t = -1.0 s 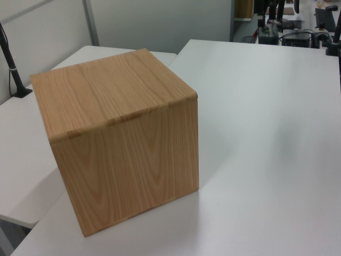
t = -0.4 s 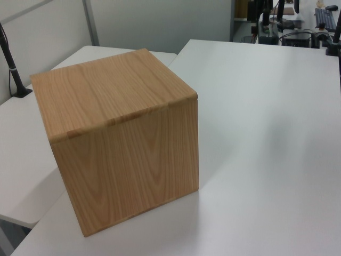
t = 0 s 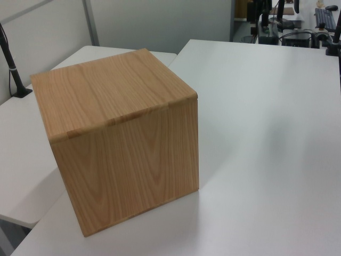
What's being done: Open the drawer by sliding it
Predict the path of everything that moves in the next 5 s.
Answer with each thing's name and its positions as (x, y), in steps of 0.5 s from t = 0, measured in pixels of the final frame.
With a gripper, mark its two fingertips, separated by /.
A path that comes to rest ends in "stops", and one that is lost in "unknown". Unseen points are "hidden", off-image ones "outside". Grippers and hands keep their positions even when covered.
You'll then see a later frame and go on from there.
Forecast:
wooden drawer: hidden hidden hidden hidden hidden hidden hidden hidden hidden (135, 104) (143, 102)
gripper: (265, 27)/(255, 35) (263, 28)/(254, 36) (262, 29)/(253, 37) (261, 28)/(252, 36) (254, 31)/(243, 39) (226, 49)/(211, 51) (202, 75)/(187, 75) (192, 80)/(179, 78) (190, 83)/(179, 82) (186, 89)/(180, 89) (188, 87)/(185, 87)

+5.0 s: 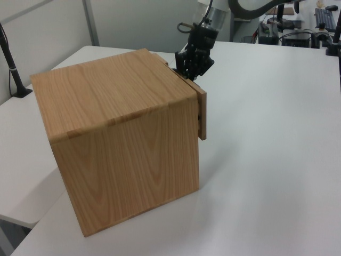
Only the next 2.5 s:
wooden drawer: (140, 103) (174, 94) (190, 89) stops
gripper: (187, 88)/(184, 87) (216, 79)/(213, 79) (230, 75)/(228, 75) (241, 56)/(223, 53) (258, 33)/(246, 38) (260, 29)/(250, 37)

